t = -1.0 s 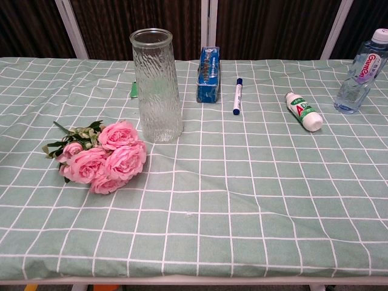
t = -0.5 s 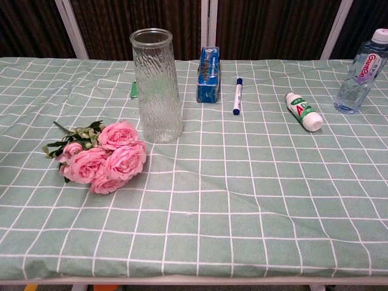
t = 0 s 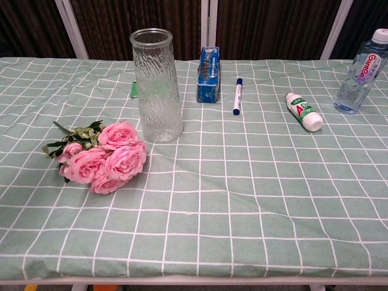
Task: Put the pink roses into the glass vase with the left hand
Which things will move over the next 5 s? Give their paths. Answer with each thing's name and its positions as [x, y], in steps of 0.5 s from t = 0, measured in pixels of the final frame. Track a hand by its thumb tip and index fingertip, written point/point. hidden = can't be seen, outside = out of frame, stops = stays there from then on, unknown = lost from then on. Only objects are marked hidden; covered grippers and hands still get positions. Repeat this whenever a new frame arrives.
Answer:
pink rose bouquet: [99, 156] [99, 156] [99, 156] [99, 156] [99, 156] [99, 156] [86, 158] [55, 150] [14, 83] hidden hidden
left robot hand: outside [58, 170]/[105, 83] [84, 182]/[136, 109] [98, 189]/[152, 123] [103, 190]/[154, 133] [106, 191]/[152, 145] [107, 182]/[134, 152] [98, 155]/[106, 131] [45, 69]/[39, 43] outside outside

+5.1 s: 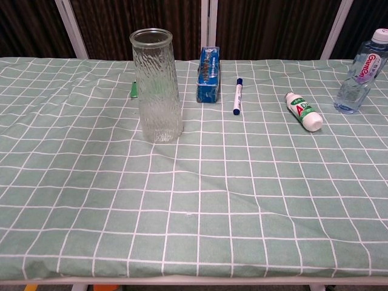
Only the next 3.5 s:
pink rose bouquet: hidden hidden hidden [152, 2] [150, 13] [153, 25] stops

